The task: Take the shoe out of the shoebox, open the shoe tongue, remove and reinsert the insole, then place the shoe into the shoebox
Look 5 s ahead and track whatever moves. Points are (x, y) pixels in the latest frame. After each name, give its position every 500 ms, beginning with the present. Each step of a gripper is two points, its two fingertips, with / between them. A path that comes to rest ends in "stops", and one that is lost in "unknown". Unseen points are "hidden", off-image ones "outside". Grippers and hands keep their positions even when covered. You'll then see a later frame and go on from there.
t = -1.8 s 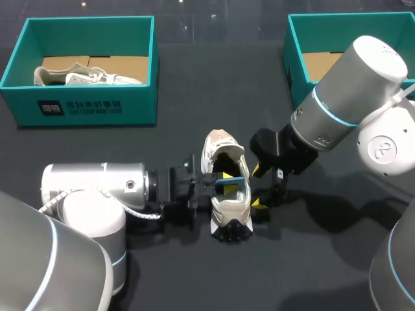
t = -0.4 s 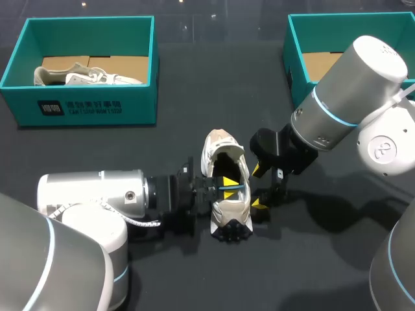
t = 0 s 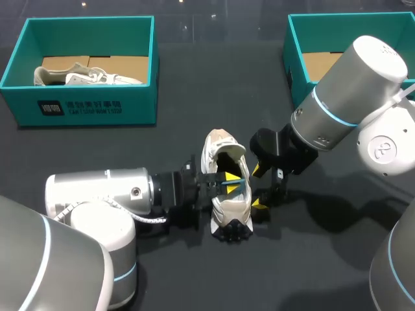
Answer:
robot's left gripper: (239, 182)/(239, 184) (238, 178)/(239, 192) (238, 188)/(238, 190) (240, 184)/(240, 190) (235, 187)/(234, 193) (236, 190)/(235, 192) (233, 186)/(231, 196) (221, 185)/(218, 196) (205, 181)/(200, 193) (178, 175)/(178, 176) (170, 171)/(170, 171)
robot's right gripper: (255, 208)/(255, 180) (255, 208)/(255, 180) (255, 208)/(255, 180) (255, 208)/(255, 180) (255, 208)/(255, 180) (255, 208)/(255, 180) (255, 208)/(255, 180) (270, 202)/(270, 175) (295, 194)/(295, 168) stops

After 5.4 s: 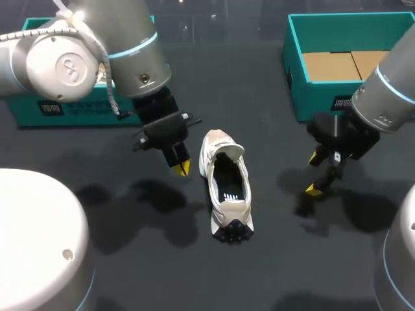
robot's left gripper: (184, 174)/(184, 174) (197, 173)/(197, 173) (223, 180)/(223, 180) (231, 194)/(231, 194) (234, 204)/(234, 204) (235, 206)/(235, 206) (226, 209)/(226, 209) (235, 201)/(235, 201) (229, 185)/(229, 185) (232, 184)/(220, 187) (246, 175)/(213, 183)
robot's right gripper: (309, 194)/(311, 169) (326, 193)/(328, 167) stops

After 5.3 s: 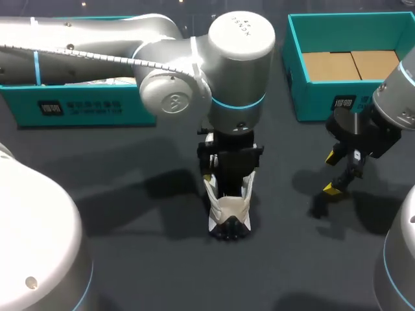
robot's left gripper: (245, 172)/(210, 178) (245, 169)/(210, 175) (246, 160)/(211, 166) (244, 144)/(210, 152) (233, 120)/(210, 125) (229, 121)/(216, 123) (229, 153)/(219, 154) (232, 164)/(222, 165) (233, 178)/(222, 180) (232, 164)/(202, 177) (232, 158)/(198, 177)

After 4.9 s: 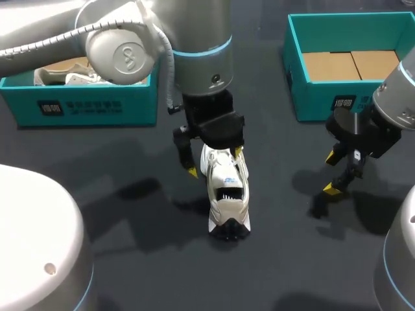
white and beige sneaker: (226, 185) (226, 185) (226, 185) (226, 185) (226, 185) (226, 185) (226, 185) (226, 185) (221, 169) (213, 140) (200, 108)
robot's left gripper: (231, 157)/(196, 173) (227, 154)/(204, 182) (221, 165)/(217, 201) (223, 174)/(227, 209) (226, 189)/(230, 225) (225, 197)/(228, 231) (230, 206)/(232, 239) (233, 216)/(234, 238) (231, 225)/(232, 232) (225, 197)/(225, 203) (203, 153)/(203, 159)

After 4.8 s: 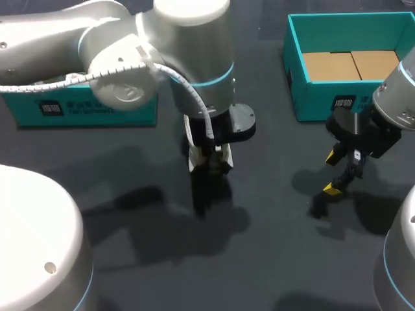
white and beige sneaker: (207, 122) (192, 92) (177, 79) (131, 36) (117, 27) (73, 10) (62, 5) (39, 3) (39, 1) (47, 1) (55, 1)
robot's left gripper: (214, 166)/(215, 172) (198, 133)/(199, 139) (179, 120)/(179, 125) (125, 68)/(125, 73) (117, 62)/(117, 68) (67, 34)/(67, 39) (63, 28)/(62, 32) (27, 12)/(26, 16) (25, 6)/(22, 9) (25, 4)/(20, 7) (19, 7)/(13, 9)

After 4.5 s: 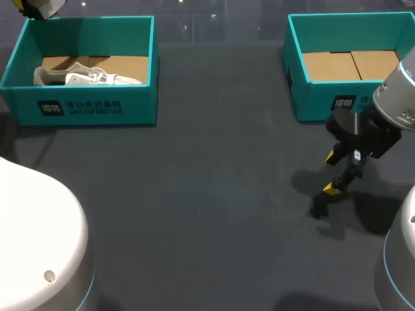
white and beige sneaker: (47, 1) (55, 1) (64, 5) (72, 10) (81, 16) (84, 26) (86, 33) (87, 37) (92, 44) (97, 51) (98, 54)
robot's left gripper: (25, 4)/(20, 7) (19, 7)/(13, 9) (19, 9)/(12, 10) (21, 14)/(15, 14) (31, 25)/(25, 25) (35, 33)/(29, 33) (39, 42)/(33, 41) (39, 44)/(34, 43) (46, 49)/(40, 49) (52, 55)/(47, 54) (55, 55)/(49, 54)

